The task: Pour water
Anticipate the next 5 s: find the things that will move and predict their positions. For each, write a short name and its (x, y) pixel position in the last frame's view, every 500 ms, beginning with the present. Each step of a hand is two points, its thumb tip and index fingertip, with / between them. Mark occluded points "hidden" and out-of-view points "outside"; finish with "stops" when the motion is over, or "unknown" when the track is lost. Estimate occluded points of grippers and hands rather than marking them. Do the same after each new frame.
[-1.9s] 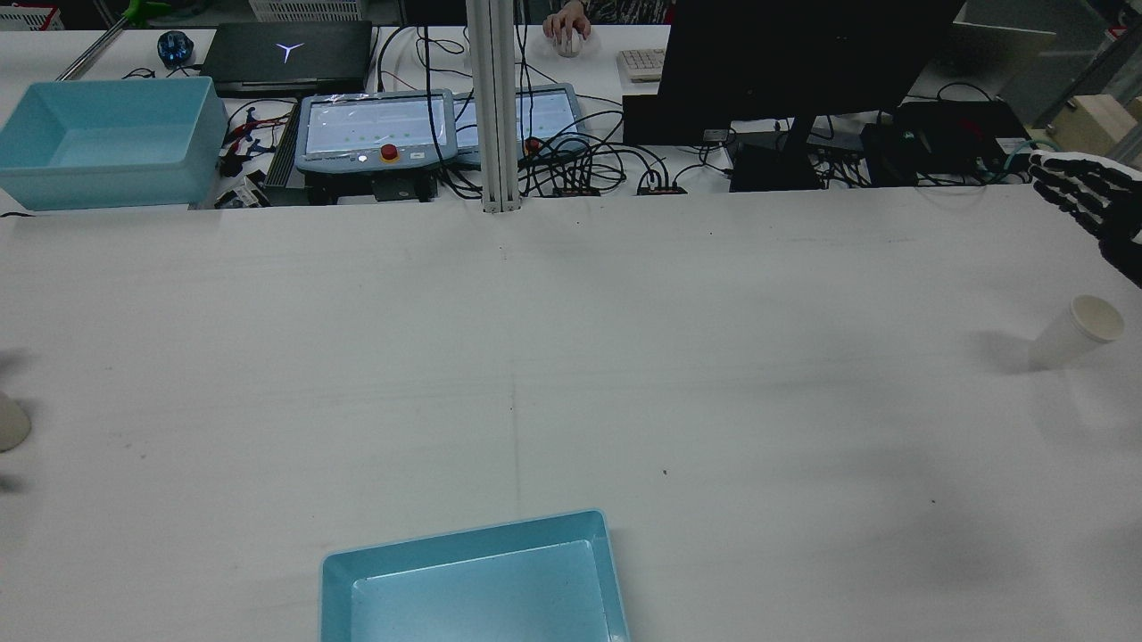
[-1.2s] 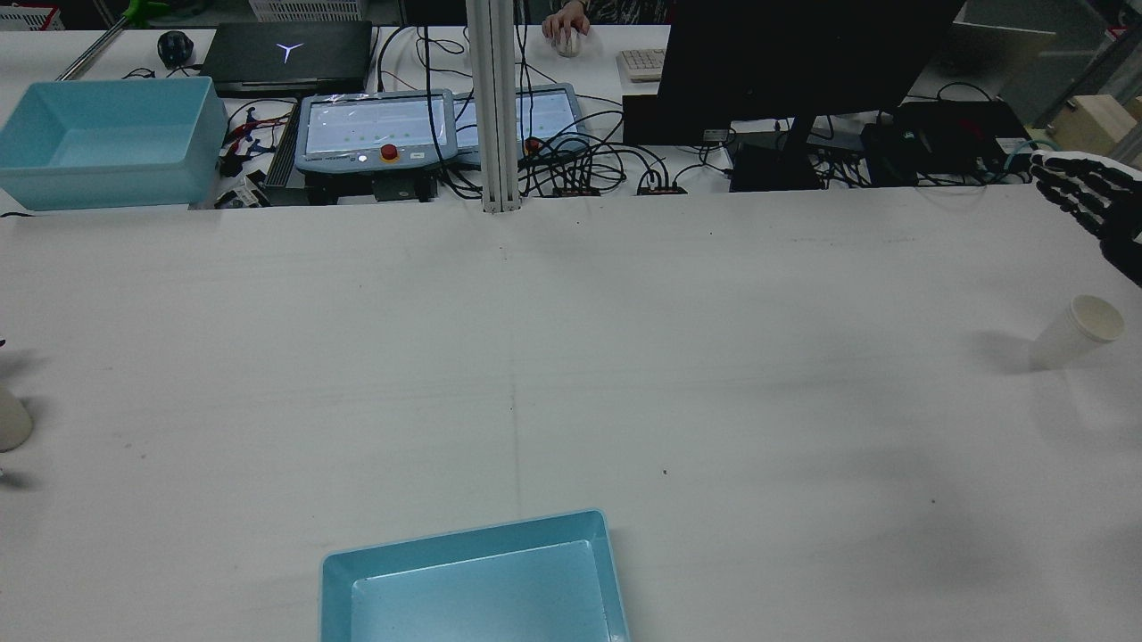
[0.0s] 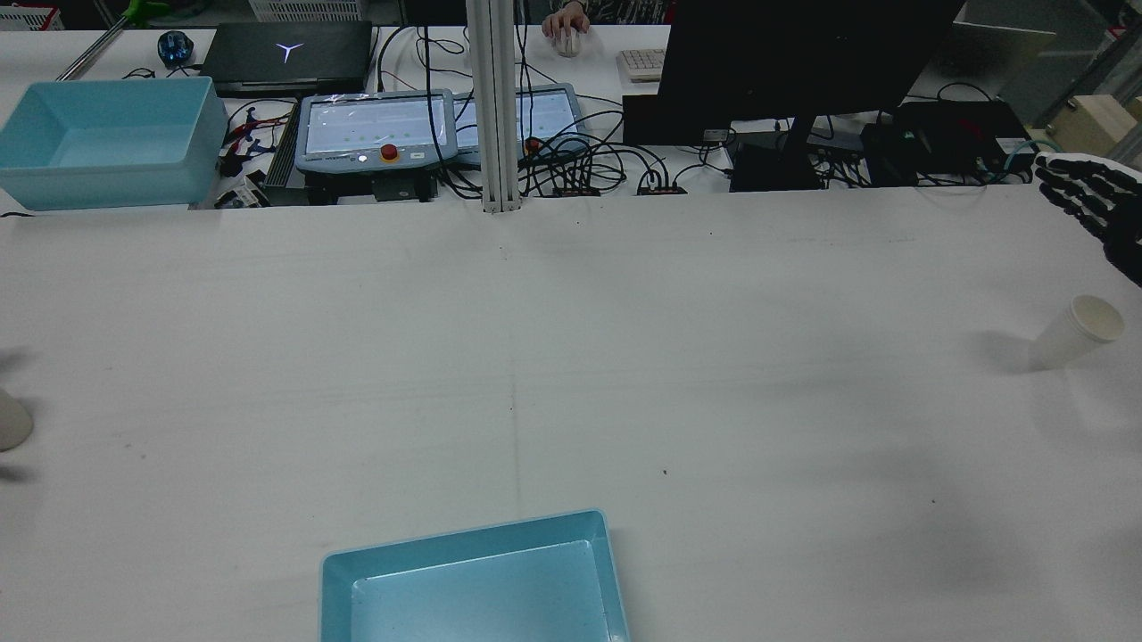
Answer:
beige cup: (5, 417) (5, 417) (5, 417) (6, 417) (6, 416) (7, 414) (8, 410) (10, 401) (12, 392) (30, 373) (53, 351)
left robot hand: outside outside outside (9, 457)/(0, 333) (13, 457)/(0, 332) (17, 458)/(0, 331) (24, 454)/(3, 328) (34, 441)/(10, 321) (44, 429)/(17, 315) (64, 413)/(48, 298) (86, 397)/(84, 279)
right robot hand: (1110, 241)/(1035, 160) (1110, 241)/(1036, 161) (1111, 241)/(1038, 163) (1114, 243)/(1040, 164) (1114, 243)/(1041, 163) (1115, 243)/(1042, 163) (1116, 243)/(1043, 163) (1117, 244)/(1045, 163) (1119, 244)/(1047, 164) (1127, 248)/(1069, 165) (1137, 253)/(1096, 167)

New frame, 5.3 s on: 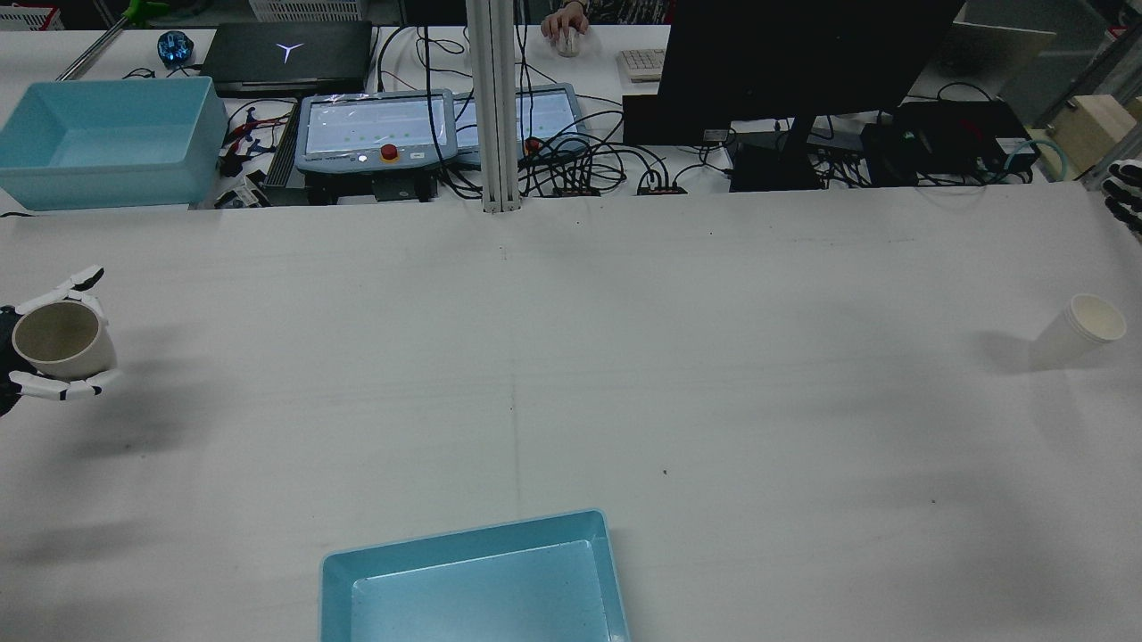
beige cup: (64, 339) (108, 334) (140, 322) (179, 301) (189, 305) (196, 314) stops
left robot hand: (98, 389)/(103, 269) (141, 382)/(145, 266) (173, 370)/(178, 253) (211, 350)/(216, 234) (223, 354)/(226, 239) (229, 364)/(232, 250) stops
right robot hand: (1140, 255)/(1110, 168) (1140, 300)/(1137, 212) outside outside outside outside outside (1140, 342)/(1117, 266) (1132, 350)/(1098, 276) (1108, 359)/(1074, 288) (1090, 363)/(1058, 291)

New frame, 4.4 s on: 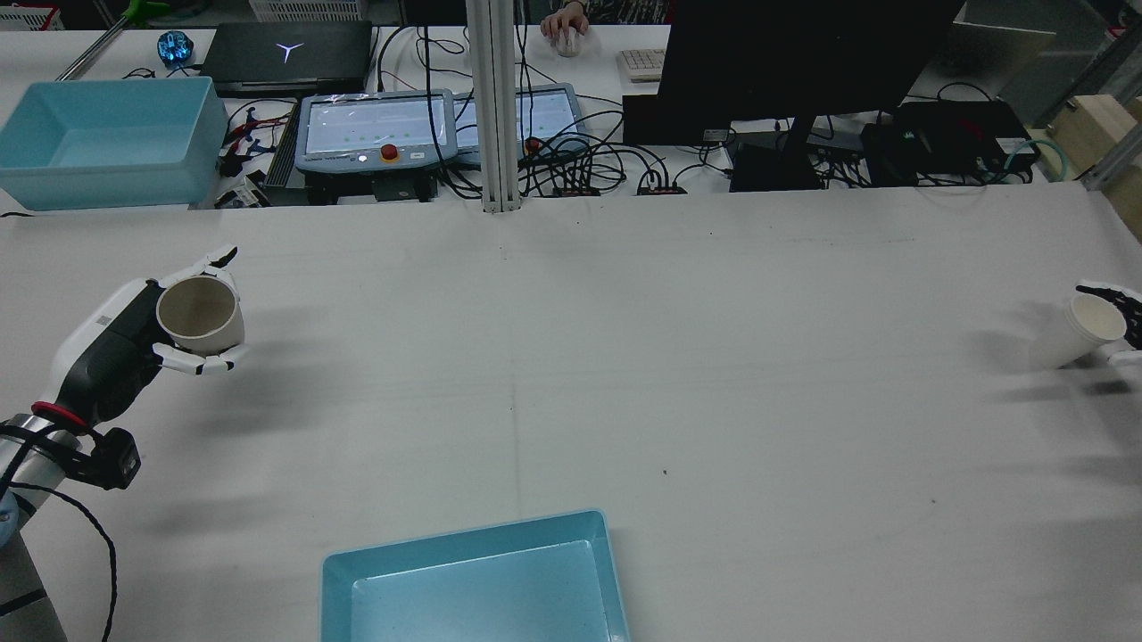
beige cup: (200, 314) (202, 314) (203, 312) (203, 312) (205, 312) (205, 312) (207, 310) (218, 306) (266, 319) (320, 339) (363, 364)
white paper cup: (1078, 333) (1078, 333) (1078, 334) (1079, 335) (1083, 337) (1089, 348) (1110, 345) (1114, 318) (1061, 264) (967, 223) (878, 219)
left robot hand: (234, 364)/(237, 248) (234, 364)/(239, 248) (236, 362)/(241, 246) (237, 362)/(241, 246) (237, 362)/(243, 246) (239, 360)/(244, 245) (241, 360)/(246, 243) (249, 356)/(256, 237) (295, 369)/(302, 254) (343, 389)/(351, 280) (381, 412)/(392, 306)
right robot hand: (1110, 358)/(1076, 287) (1091, 362)/(1059, 291) (1079, 366)/(1049, 294) (1075, 371)/(1046, 296) (1076, 373)/(1048, 296) (1088, 382)/(1051, 294) (1108, 379)/(1071, 289) (1113, 359)/(1081, 262) (1051, 310)/(1021, 214) (951, 274)/(924, 178) (854, 270)/(842, 177)
human hand: (587, 32)/(564, 41) (587, 32)/(564, 41) (587, 32)/(564, 41) (587, 32)/(564, 41) (587, 32)/(564, 41) (587, 32)/(564, 41) (587, 32)/(564, 41) (602, 32)/(590, 42) (613, 31)/(606, 43) outside outside

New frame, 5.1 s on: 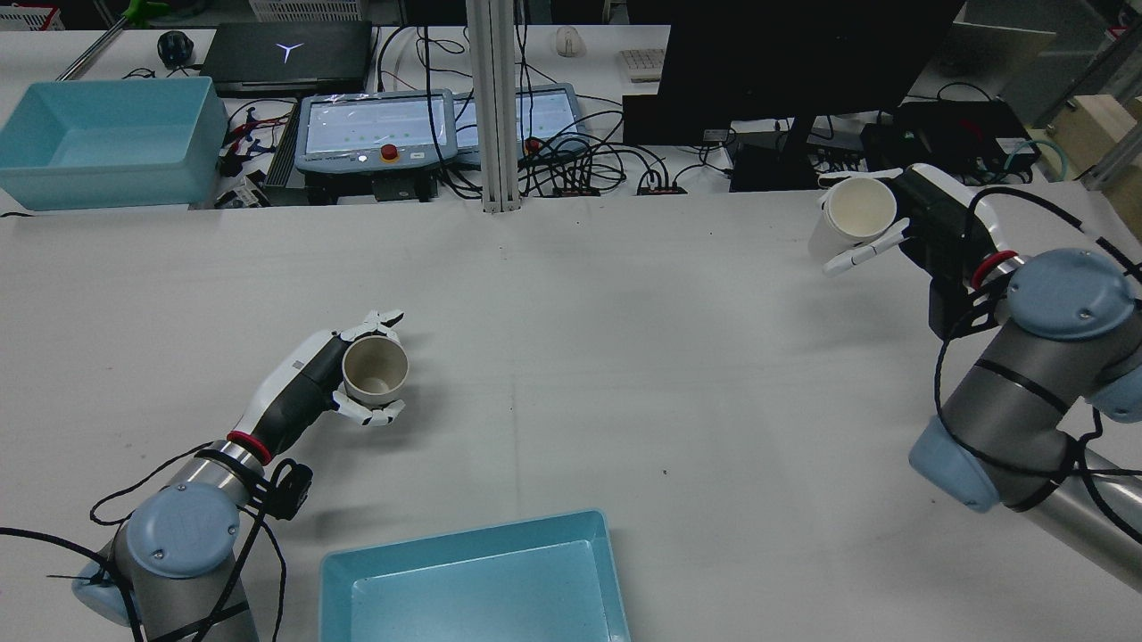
beige cup: (375, 371) (425, 366) (513, 338) (531, 347) (532, 351) (532, 354) (533, 356) (542, 364) hidden (552, 361) (523, 306)
white paper cup: (853, 219) (786, 226) (766, 220) (731, 211) (671, 250) (640, 284) (670, 303) (681, 320) (684, 320) (776, 287) (870, 235)
left robot hand: (393, 419)/(403, 314) (442, 412)/(453, 310) (525, 388)/(537, 285) (539, 395)/(556, 297) (539, 398)/(558, 301) (539, 400)/(559, 304) (541, 403)/(560, 305) (549, 411)/(571, 312) (555, 415)/(578, 312) (556, 408)/(578, 302) (529, 356)/(552, 246)
right robot hand: (826, 269)/(819, 178) (755, 282)/(756, 190) (734, 279)/(744, 184) (708, 275)/(718, 179) (654, 307)/(658, 220) (628, 334)/(624, 255) (661, 347)/(651, 270) (671, 360)/(664, 286) (674, 360)/(666, 288) (753, 341)/(759, 254) (830, 295)/(855, 197)

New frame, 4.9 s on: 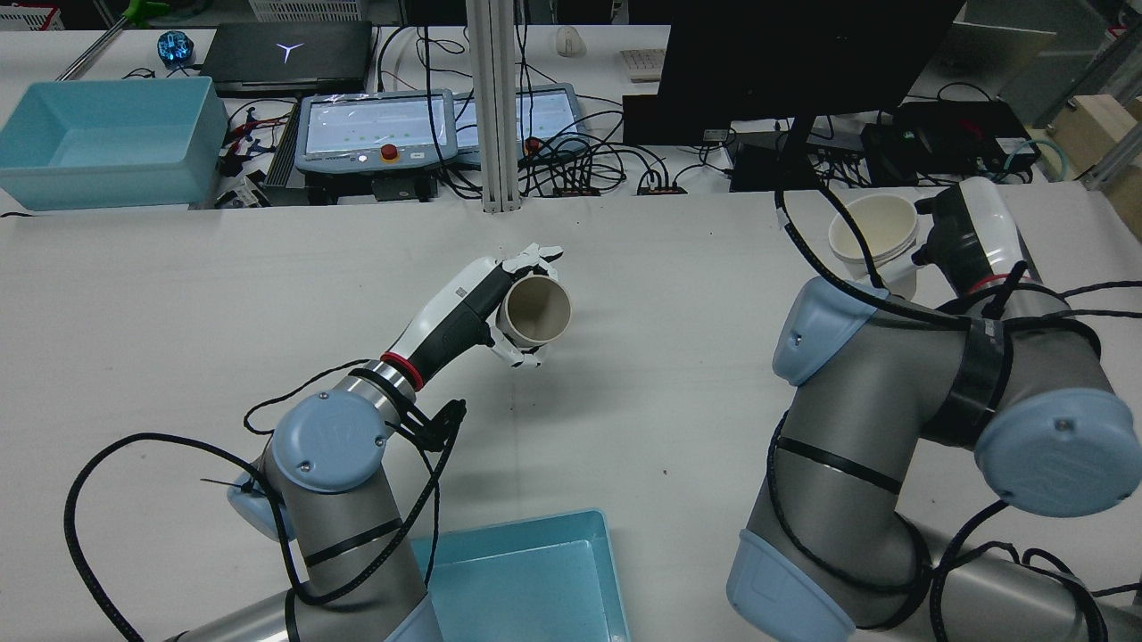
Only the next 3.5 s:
beige cup: (534, 312) (473, 277) (424, 227) (326, 227) (221, 234) (134, 265) (93, 296) (36, 330)
white paper cup: (873, 243) (857, 197) (872, 210) (943, 235) (1019, 261) (1037, 360) (1101, 415) hidden
left robot hand: (539, 362)/(562, 251) (481, 328)/(504, 218) (435, 280)/(459, 169) (342, 279)/(370, 170) (244, 285)/(276, 176) (160, 314)/(196, 208) (121, 343)/(157, 241) (62, 373)/(101, 276)
right robot hand: (835, 303)/(860, 205) (808, 256)/(833, 161) (838, 245)/(858, 160) (926, 263)/(926, 175) (1020, 283)/(998, 191) (1120, 311)/(1073, 226) (1140, 317)/(1093, 238) (1140, 312)/(1096, 232)

